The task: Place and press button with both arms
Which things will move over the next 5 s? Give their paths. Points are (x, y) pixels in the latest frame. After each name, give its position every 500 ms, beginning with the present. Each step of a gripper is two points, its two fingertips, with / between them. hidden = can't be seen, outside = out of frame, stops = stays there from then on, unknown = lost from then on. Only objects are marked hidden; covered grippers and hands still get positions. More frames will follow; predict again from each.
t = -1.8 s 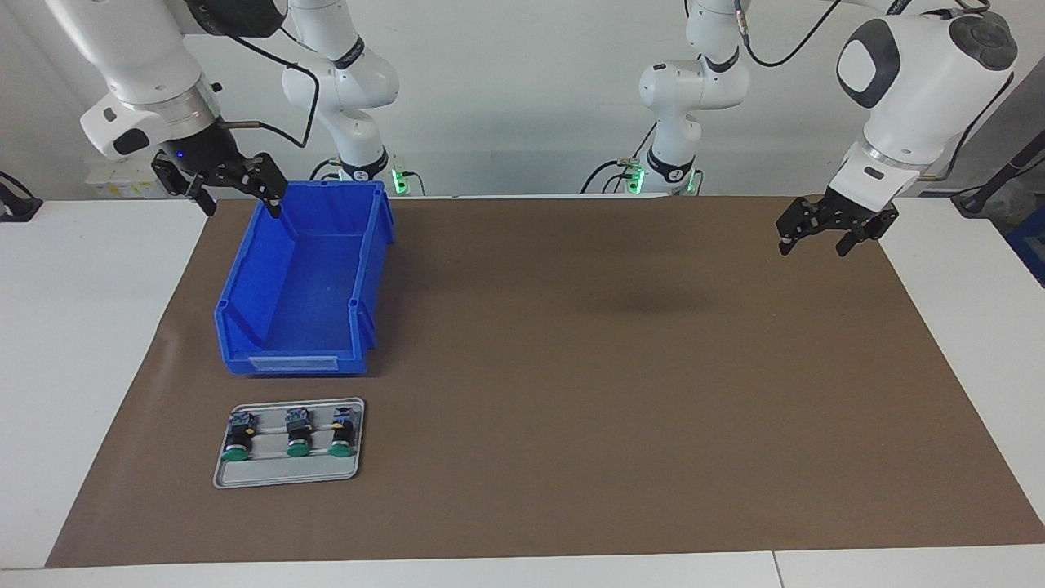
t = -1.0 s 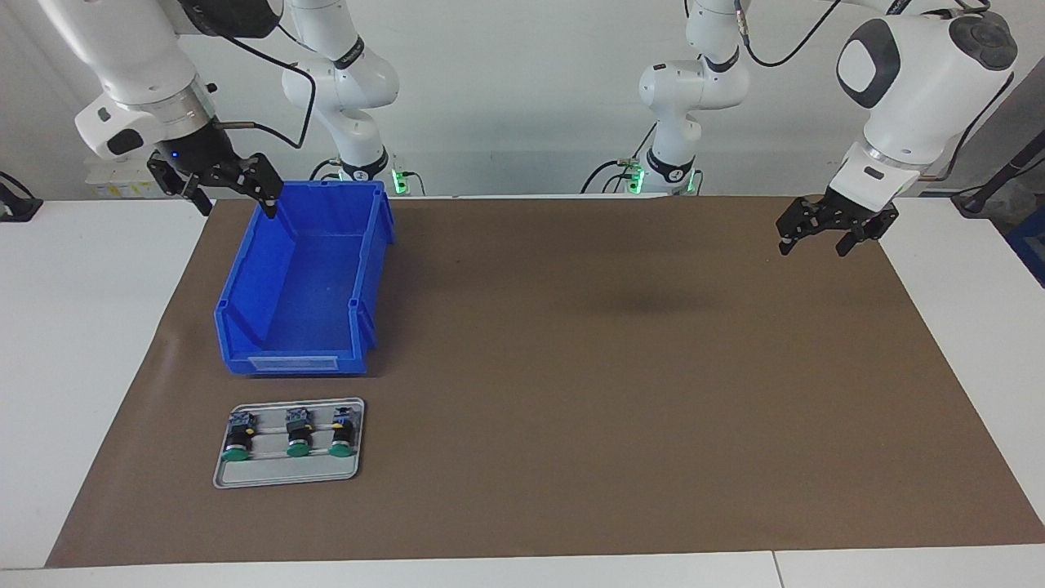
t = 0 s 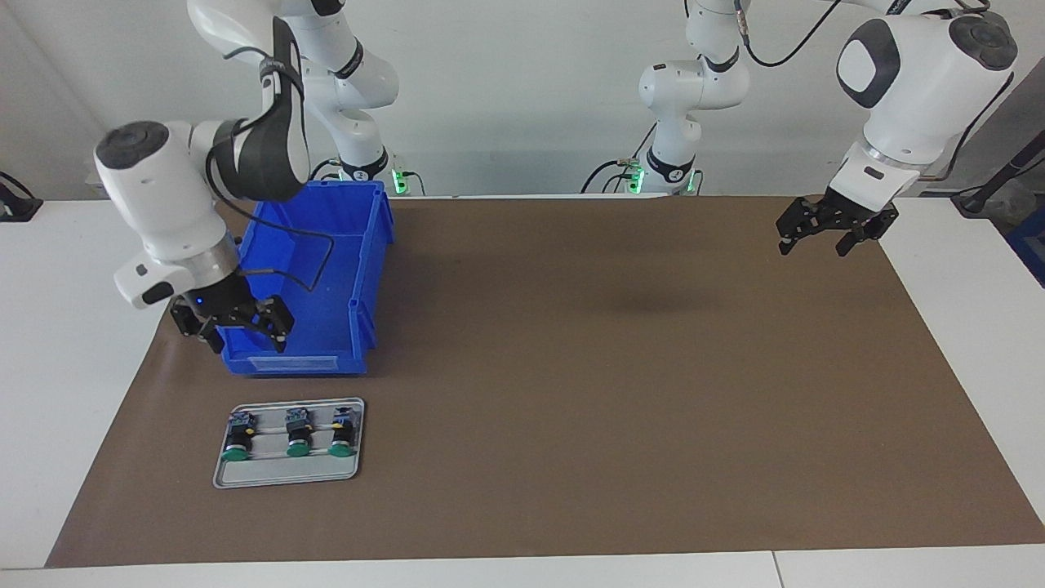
green-capped push button: (299, 433) (299, 433) (295, 435) (291, 437) (269, 431) (262, 416) (350, 382) (487, 347) (576, 335) (619, 321) (627, 314)
robot's right gripper: (222, 348)/(279, 348) (250, 417)/(302, 411) (265, 429)/(311, 422) (282, 429)/(305, 425) (273, 435)/(295, 432) (249, 401)/(272, 406) (354, 369)/(368, 384) (496, 326)/(502, 344) (591, 330)/(597, 345) (631, 308)/(637, 321) (629, 308)/(635, 321)

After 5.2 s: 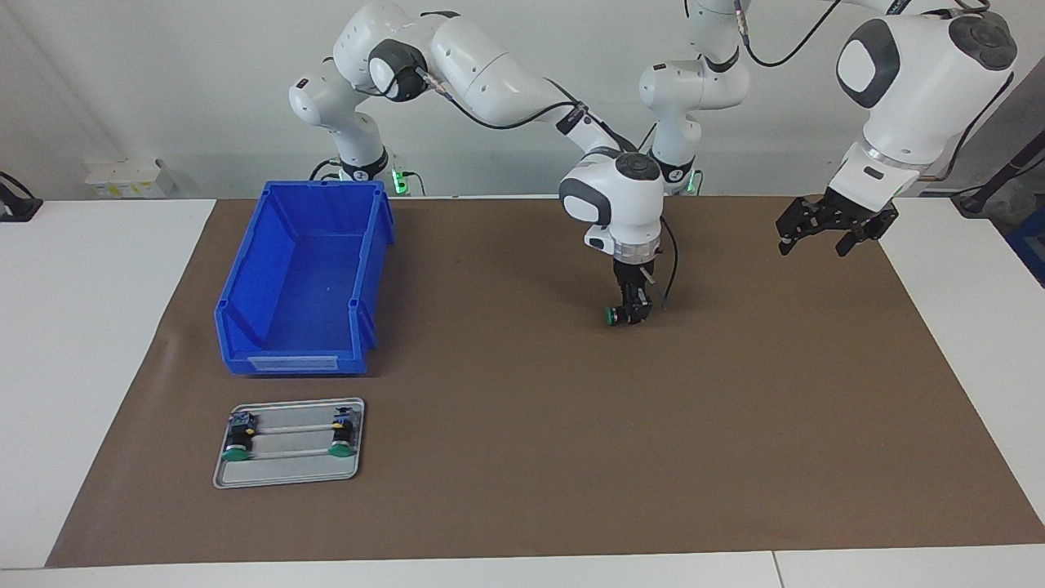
robot's left gripper: (788, 249)/(841, 250) (785, 250)/(839, 251) (752, 264)/(807, 279) (696, 268)/(740, 296) (644, 288)/(677, 322) (632, 301)/(654, 334) (615, 305)/(632, 338) (615, 297)/(630, 332) (616, 295)/(631, 330) (613, 298)/(627, 331) (607, 298)/(621, 331)
robot's right gripper: (629, 309)/(635, 323) (627, 296)/(646, 323) (579, 314)/(611, 339) (440, 326)/(483, 348) (296, 314)/(348, 331) (213, 246)/(272, 258) (188, 206)/(248, 219) (200, 209)/(259, 221) (214, 216)/(271, 226) stops

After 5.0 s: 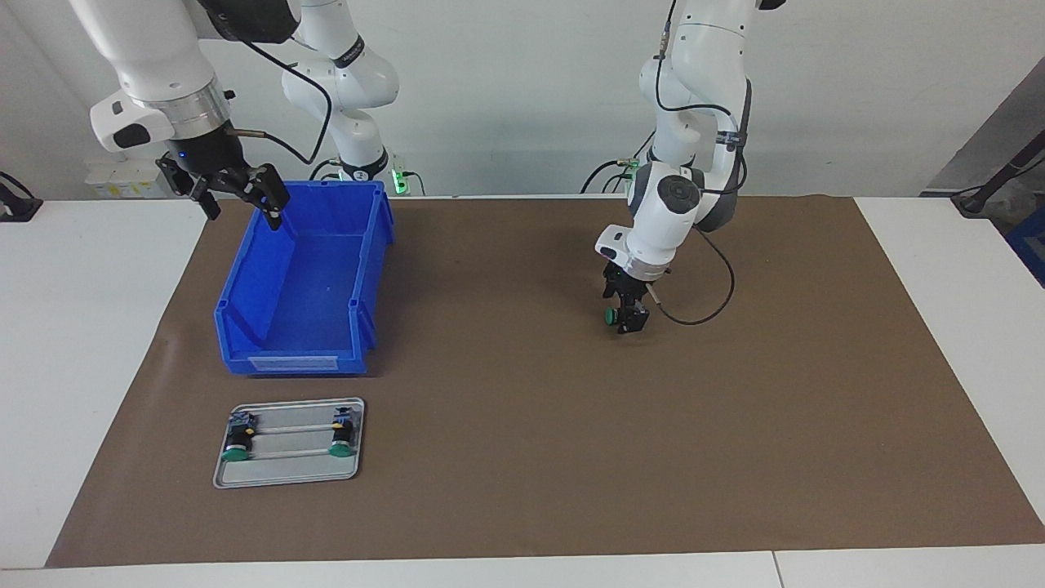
green-capped push button: (625, 315) (625, 315) (625, 315) (625, 315) (628, 318) (633, 322) (656, 323) (674, 322) (665, 318) (641, 310) (631, 306)
robot's left gripper: (607, 298)/(621, 331) (602, 298)/(616, 330) (602, 307)/(610, 327) (603, 312)/(609, 326) (608, 318)/(615, 332) (613, 324)/(622, 337) (633, 318)/(643, 333) (652, 314)/(661, 330) (648, 310)/(657, 326) (624, 301)/(632, 317) (615, 297)/(622, 312)

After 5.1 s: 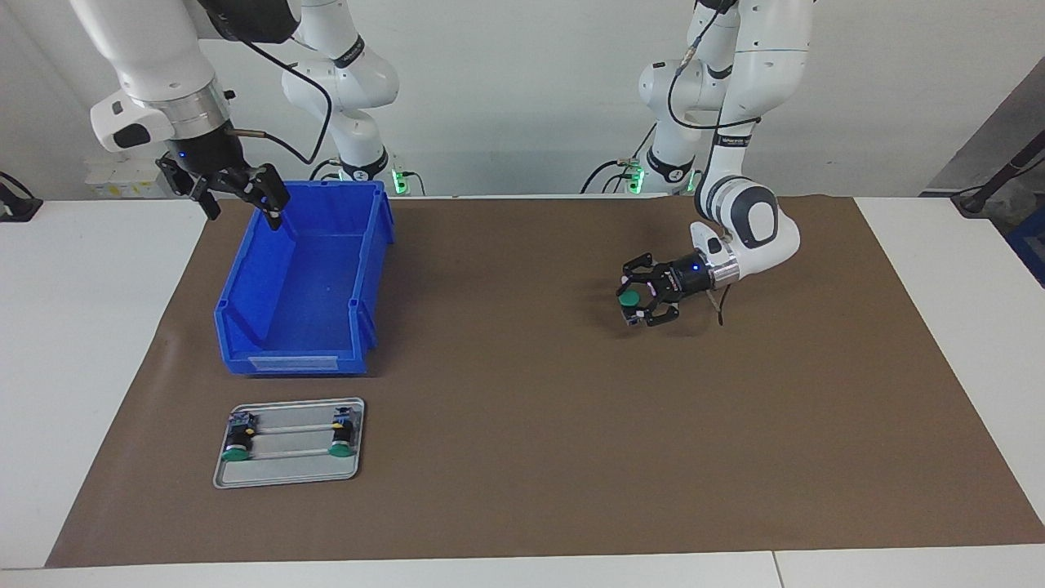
robot's left gripper: (613, 296)/(621, 312) (606, 288)/(611, 303) (610, 288)/(615, 300) (611, 282)/(623, 311) (617, 283)/(631, 319) (659, 281)/(673, 324) (701, 247)/(717, 294) (652, 260)/(693, 277) (636, 272)/(643, 274) (630, 284)/(630, 284) (627, 288)/(627, 288)

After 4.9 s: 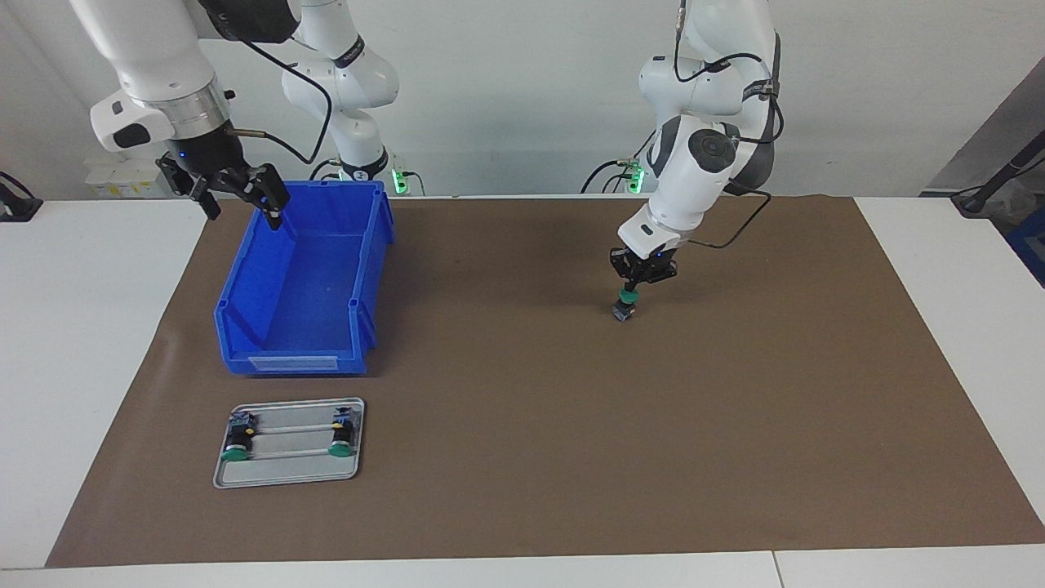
robot's left gripper: (628, 288)/(629, 288) (625, 289)/(625, 289) (626, 289)/(626, 289) (675, 281)/(675, 281) (769, 275)/(770, 275) (788, 263)/(794, 264) (784, 272)/(832, 275) (785, 271)/(841, 274) stops
robot's right gripper: (217, 215)/(275, 225) (225, 216)/(283, 224) (230, 216)/(288, 224) (242, 217)/(299, 224) (336, 234)/(386, 246) (512, 288)/(556, 302) (586, 297)/(627, 308) (599, 292)/(640, 302) (604, 285)/(642, 293) (604, 288)/(636, 295) (610, 291)/(644, 297)

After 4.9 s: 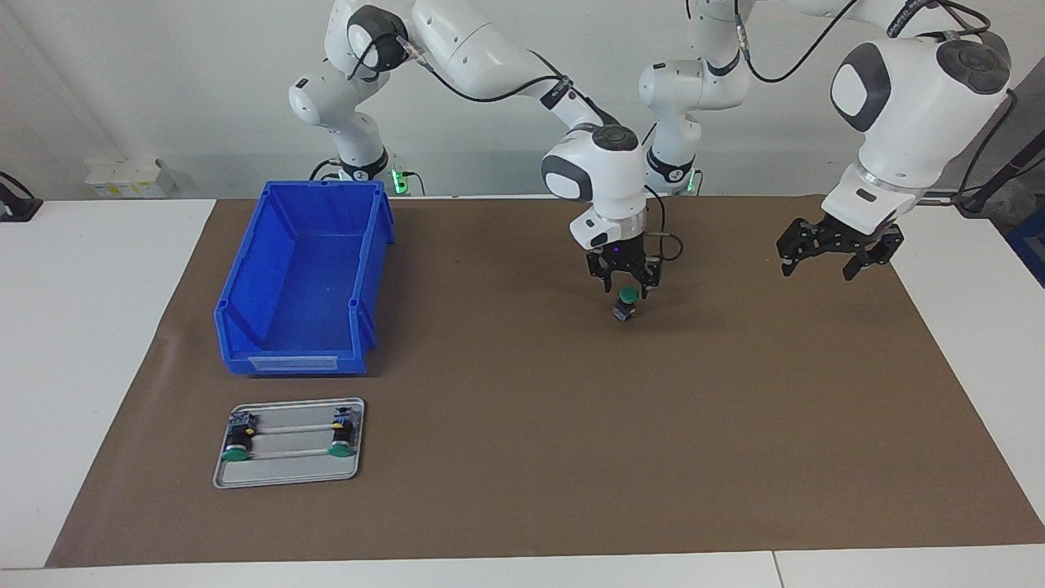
green-capped push button: (625, 304) (625, 304) (582, 299) (481, 287) (380, 275) (320, 276) (317, 295) (314, 314) stops
robot's left gripper: (791, 271)/(848, 274) (787, 265)/(843, 268) (791, 261)/(847, 264) (779, 260)/(834, 264) (774, 258)/(828, 261) (794, 267)/(847, 264) (811, 267)/(867, 263) stops
robot's right gripper: (610, 291)/(644, 297) (616, 296)/(640, 300) (615, 299)/(633, 302) (556, 288)/(577, 291) (400, 258)/(423, 259) (291, 267)/(314, 265) (283, 282)/(303, 276) (301, 312)/(319, 304) (306, 315)/(324, 307) (307, 316)/(326, 308) (286, 313)/(330, 303)

